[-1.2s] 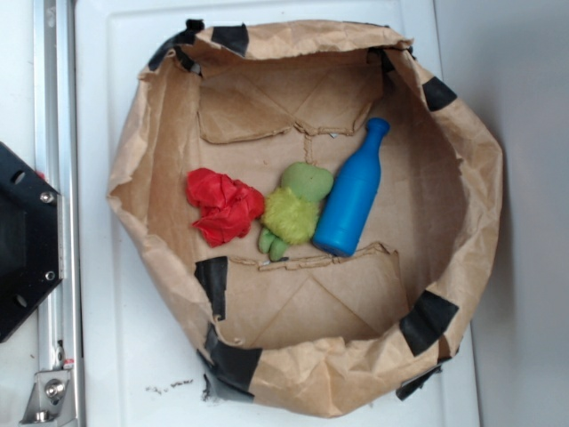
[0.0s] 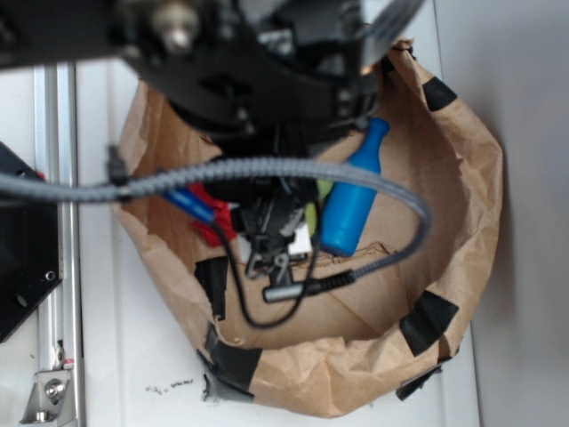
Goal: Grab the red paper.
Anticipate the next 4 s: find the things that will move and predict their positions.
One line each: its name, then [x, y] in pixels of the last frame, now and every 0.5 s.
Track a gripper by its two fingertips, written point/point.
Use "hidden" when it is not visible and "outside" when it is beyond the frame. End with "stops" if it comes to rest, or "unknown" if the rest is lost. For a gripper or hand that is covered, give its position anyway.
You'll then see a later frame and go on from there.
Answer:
crumpled red paper: [223, 206] [223, 206] [223, 206] [221, 208] [219, 210] [217, 211] [215, 210] [221, 205] [294, 166]
black robot gripper: [274, 247]/[271, 120] [231, 253]/[234, 146] [257, 254]/[262, 160] [244, 251]/[252, 166] [231, 249]/[241, 173] [220, 245]/[232, 181] [218, 233]/[226, 194] [222, 228]/[230, 190] [294, 200]/[296, 149]

